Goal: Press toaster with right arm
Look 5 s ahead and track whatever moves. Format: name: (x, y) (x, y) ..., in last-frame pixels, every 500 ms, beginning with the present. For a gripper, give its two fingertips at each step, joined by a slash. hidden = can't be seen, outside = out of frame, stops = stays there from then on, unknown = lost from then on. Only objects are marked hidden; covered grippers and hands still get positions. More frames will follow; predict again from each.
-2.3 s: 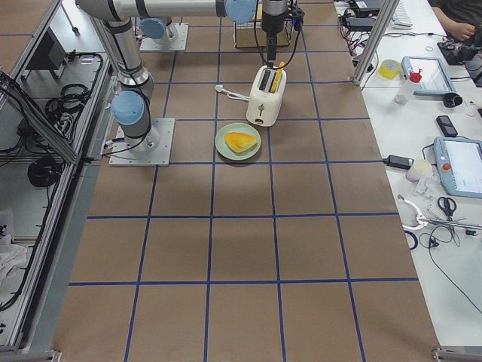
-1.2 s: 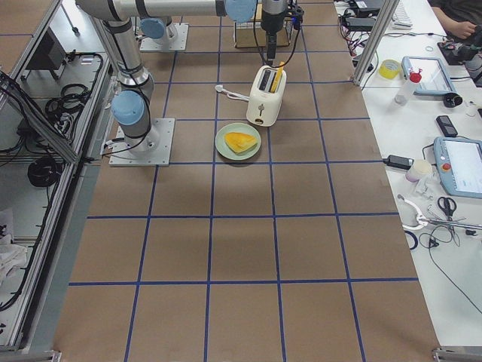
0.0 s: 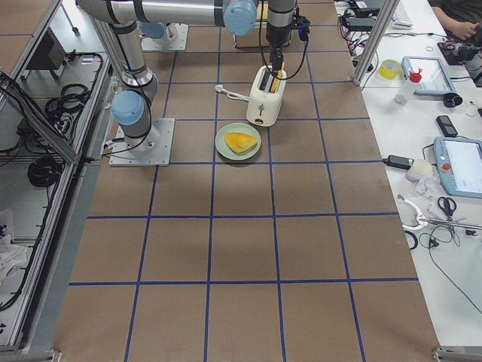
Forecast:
robot's right gripper: (273, 62)/(275, 75) (275, 75)/(275, 77) (271, 89)/(271, 89) (266, 95)/(266, 95) (265, 100)/(265, 100) (264, 104)/(264, 105) (261, 106)/(261, 106) (258, 107)/(258, 108) (258, 110)/(258, 110) (260, 113)/(260, 113) (260, 116)/(260, 116)

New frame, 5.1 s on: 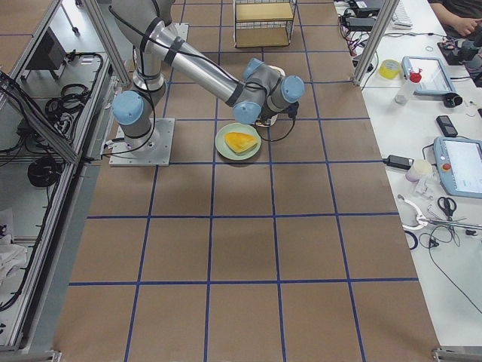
robot's right gripper: (260, 116)/(260, 116) (261, 114)/(261, 114) (263, 105)/(263, 105) (265, 88)/(265, 90) (271, 65)/(267, 80) (274, 48)/(268, 65) (275, 47)/(271, 62) (273, 47)/(270, 61) (271, 45)/(270, 60) (273, 50)/(272, 65) (274, 52)/(273, 66)

